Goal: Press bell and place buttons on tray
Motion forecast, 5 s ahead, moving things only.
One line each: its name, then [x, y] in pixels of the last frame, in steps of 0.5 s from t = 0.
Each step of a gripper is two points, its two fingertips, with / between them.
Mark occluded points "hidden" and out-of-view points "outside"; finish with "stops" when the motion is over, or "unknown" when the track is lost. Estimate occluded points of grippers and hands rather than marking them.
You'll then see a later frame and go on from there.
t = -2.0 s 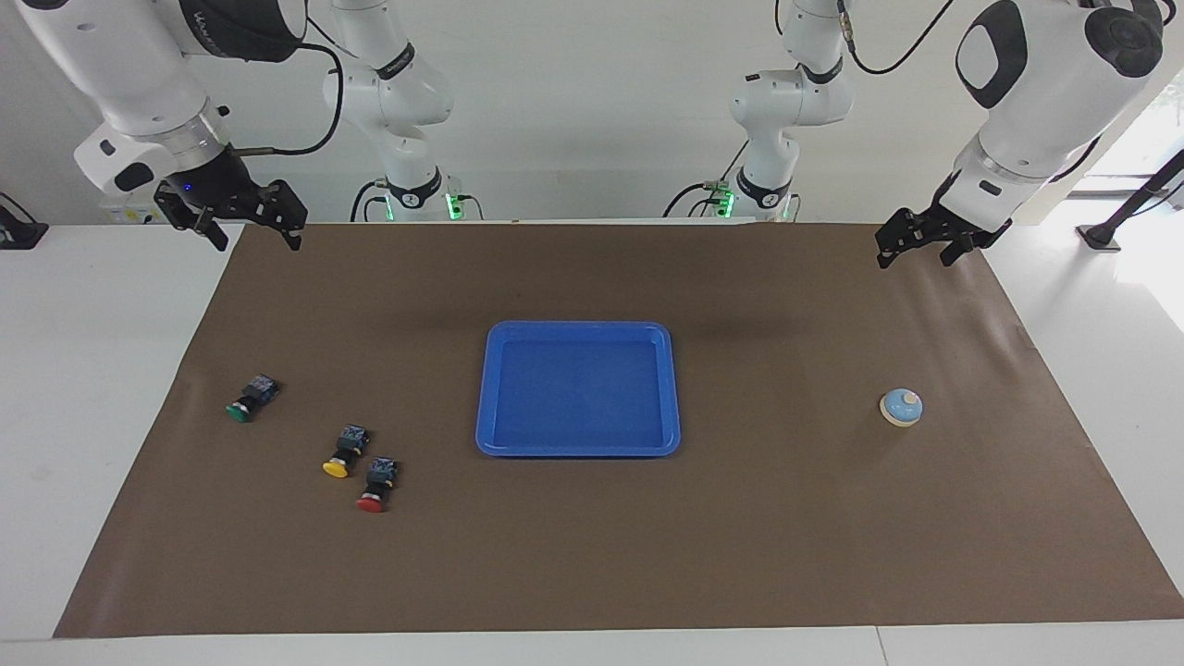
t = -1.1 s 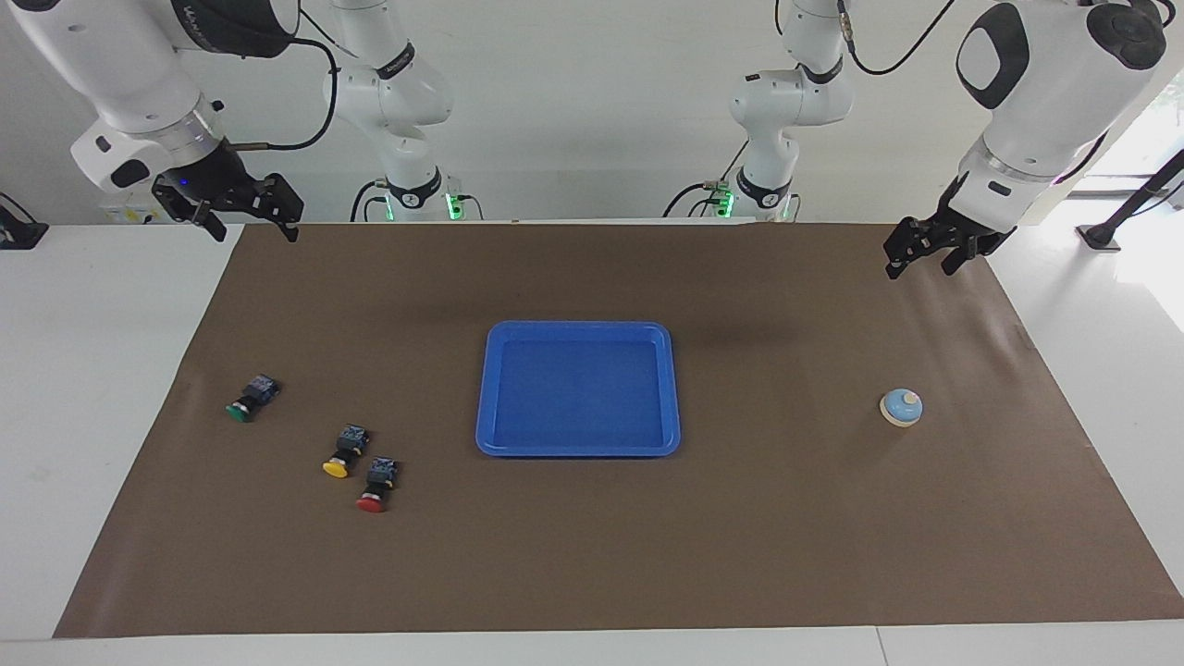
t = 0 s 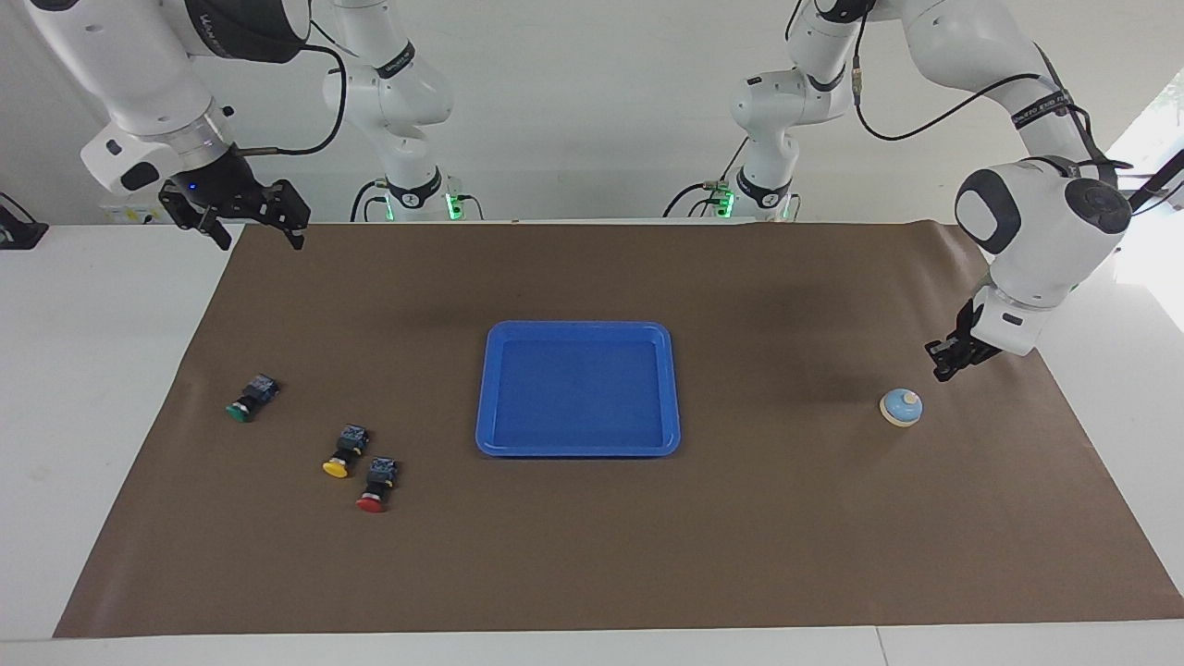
robot's left gripper: [950, 371]/[951, 370] [935, 382]/[936, 382] [918, 390]/[918, 390] [921, 365]/[933, 363] [916, 267]/[972, 261] [908, 241]/[965, 236] [903, 232]/[960, 228] [894, 233]/[953, 229] [890, 245]/[949, 242] [900, 264]/[961, 260] [900, 265]/[961, 261]
robot's right gripper: [228, 243]/[295, 243] [229, 243]/[296, 243] [230, 243]/[297, 243] [235, 248]/[303, 247] [267, 311]/[334, 307] [329, 408]/[391, 402] [342, 458]/[402, 453] [347, 470]/[406, 464] [353, 477]/[410, 470] [357, 481]/[412, 472] [376, 477]/[401, 473]

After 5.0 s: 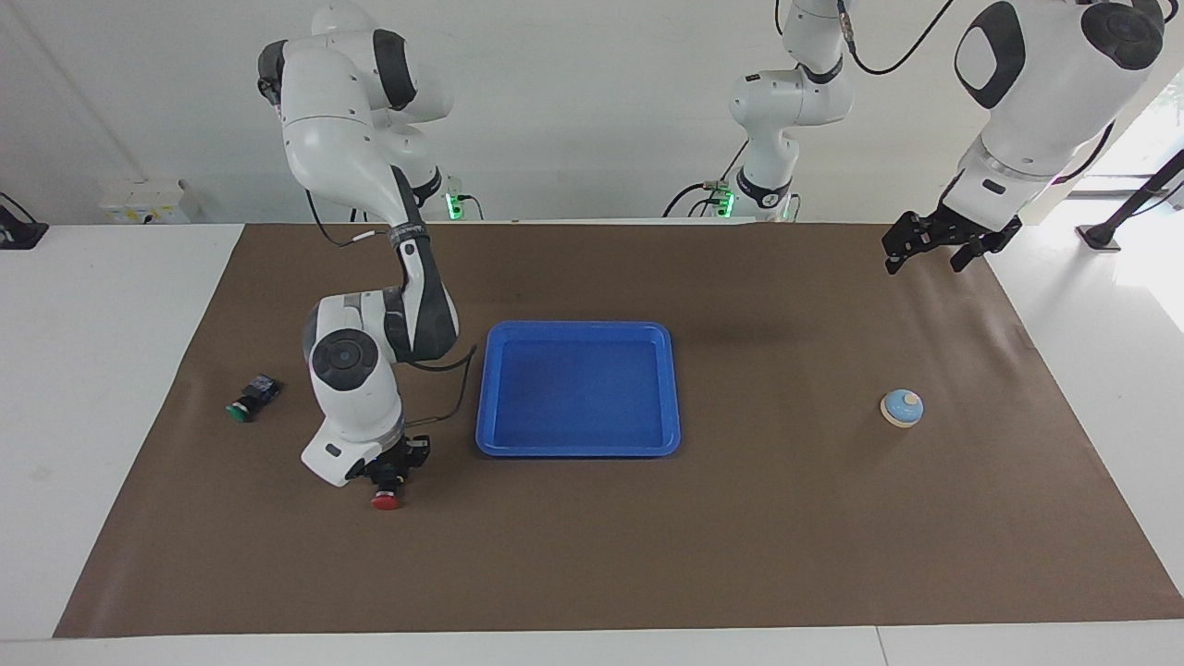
red push button: [387, 483] [397, 471] [482, 426] [531, 412] [531, 398] stops
robot's right gripper: [376, 477]/[401, 473] [380, 466]/[406, 462] [492, 410]/[518, 412] [521, 405]/[544, 406] [519, 393]/[544, 394] [481, 366]/[535, 370] [320, 382]/[381, 386] [283, 422]/[341, 425] [308, 446]/[365, 446] [317, 450]/[373, 448] [335, 455]/[363, 454]

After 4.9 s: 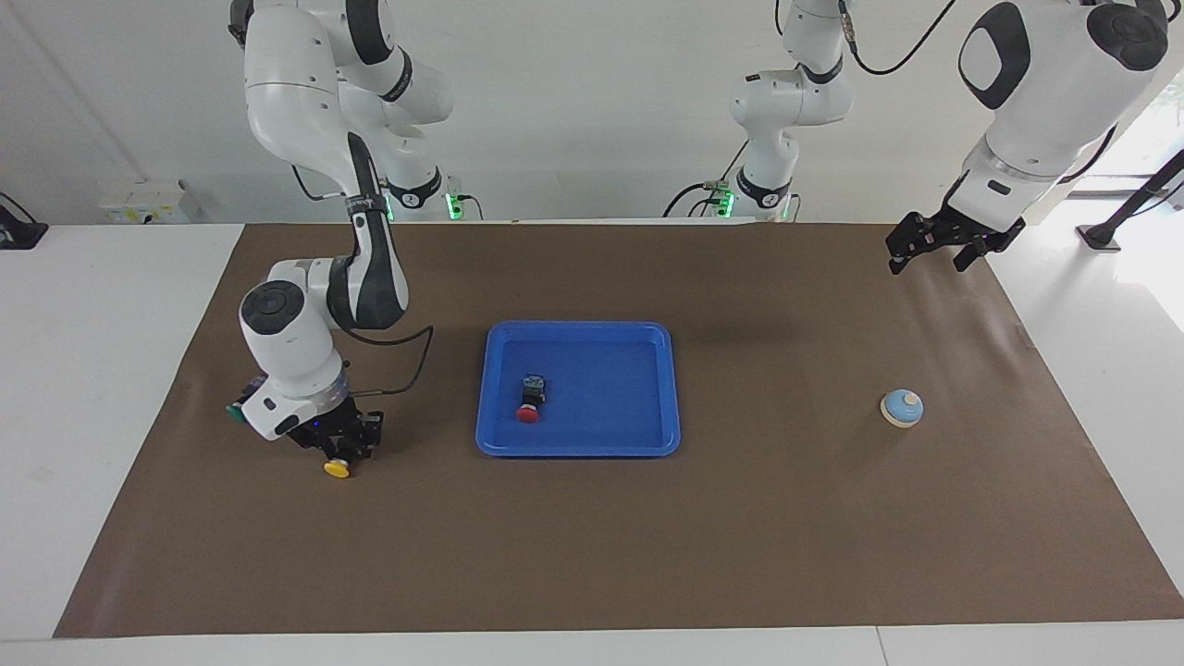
yellow push button: [344, 451] [407, 427] [469, 402] [555, 392] [579, 396] stops
robot's right gripper: [331, 454]/[365, 453] [342, 447]/[366, 446] [450, 404]/[475, 403] [559, 390]/[581, 389] [568, 402]/[589, 401] [553, 384]/[588, 383] [421, 360]/[481, 366] [195, 376]/[259, 383] [190, 385]/[243, 397] [213, 388]/[264, 398] [223, 392]/[273, 402]

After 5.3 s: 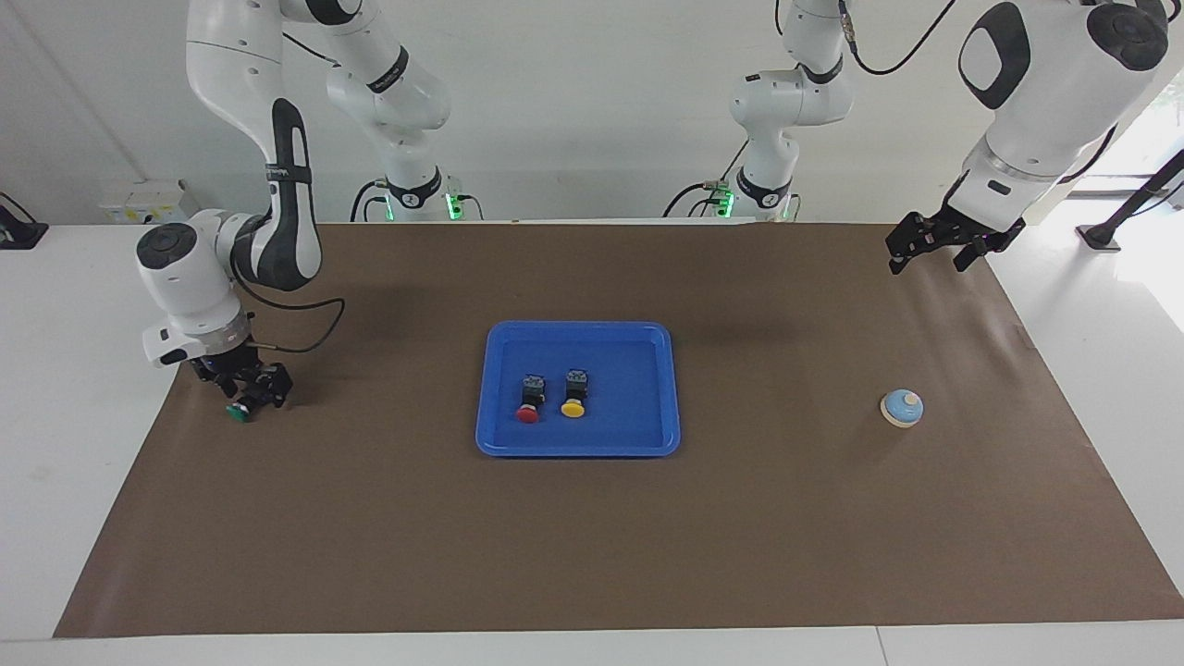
green push button: [252, 398] [256, 397] [335, 385] [475, 371] [593, 373] [622, 385] stops
robot's right gripper: [231, 394]/[277, 403] [249, 397]/[272, 402] [307, 382]/[334, 386] [477, 364]/[504, 366] [588, 374]/[612, 373] [612, 388]/[635, 385] [583, 370]/[635, 367] [419, 343]/[483, 343] [283, 325]/[351, 319] [235, 221]/[303, 218] [245, 235]/[312, 233]

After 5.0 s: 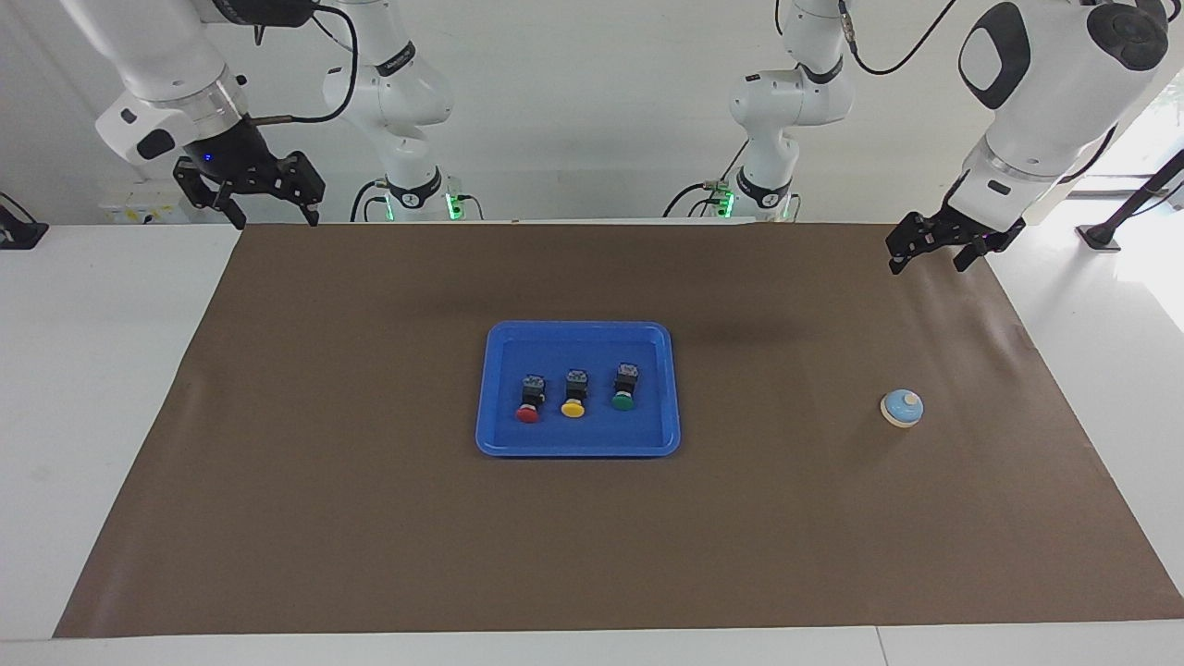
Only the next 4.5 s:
robot's left gripper: [904, 265]/[964, 260] [904, 265]/[964, 260] [904, 265]/[964, 260] [922, 289]/[952, 285] [936, 387]/[936, 386] [922, 403]/[923, 403] [933, 361]/[958, 357] [903, 275]/[959, 269] [897, 272]/[953, 266] [898, 263]/[954, 257]

